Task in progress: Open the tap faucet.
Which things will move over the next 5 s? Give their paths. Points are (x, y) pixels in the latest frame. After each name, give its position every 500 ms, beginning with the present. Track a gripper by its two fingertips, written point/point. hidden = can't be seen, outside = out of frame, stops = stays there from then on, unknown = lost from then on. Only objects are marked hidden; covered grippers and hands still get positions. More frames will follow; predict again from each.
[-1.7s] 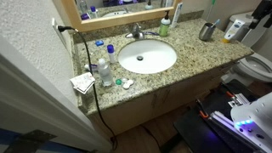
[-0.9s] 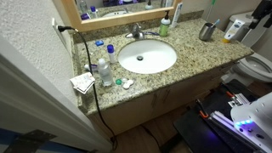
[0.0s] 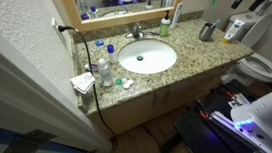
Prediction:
gripper: (250, 9)/(234, 7) (247, 4)/(230, 7) outside outside outside outside outside (165, 3)/(152, 5) (160, 9)/(148, 11) (154, 21)/(142, 23) (151, 21)/(140, 23)

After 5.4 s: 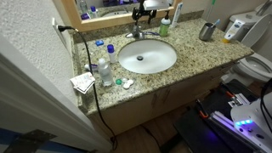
gripper: (148, 24)/(136, 25) (146, 26)/(135, 28) (141, 27)/(136, 27) (140, 27)/(137, 27) (139, 9)/(135, 8) (143, 13)/(134, 13) (149, 26)/(138, 27) (151, 27)/(139, 28) (150, 25)/(138, 26) (149, 24)/(137, 25) (149, 23)/(137, 24)

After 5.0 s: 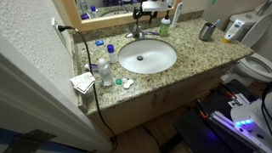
gripper: (149, 23)/(137, 24) (145, 15)/(133, 15) (143, 20)/(131, 20) (140, 29)/(129, 29) (139, 29)/(131, 29) (138, 29)/(136, 29) (138, 28)/(136, 28) (138, 28)/(136, 27) (144, 22)/(138, 21) (151, 22)/(143, 21) (149, 27)/(138, 27)

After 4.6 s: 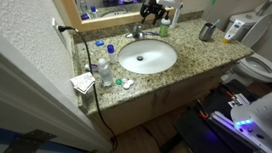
gripper: (153, 24)/(143, 23) (148, 27)/(137, 27) (142, 27)/(137, 27) (139, 26)/(136, 26) (138, 25)/(136, 25) (140, 24)/(136, 22) (143, 19)/(134, 13) (149, 26)/(137, 23) (147, 28)/(136, 27) (141, 28)/(136, 27) (140, 27)/(137, 26)

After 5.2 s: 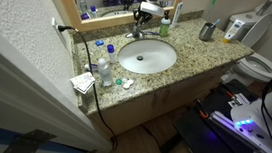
gripper: (140, 26)/(136, 25) (139, 16)/(135, 14) (145, 21)/(135, 18) (147, 26)/(135, 25) (142, 27)/(135, 26) (140, 26)/(136, 26) (139, 25)/(136, 24) (141, 17)/(136, 14) (149, 21)/(139, 19) (147, 25)/(135, 24) (142, 27)/(135, 27)

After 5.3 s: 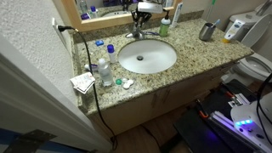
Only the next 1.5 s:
gripper: (140, 27)/(136, 27) (140, 25)/(136, 25) (139, 22)/(136, 21) (139, 10)/(134, 8)

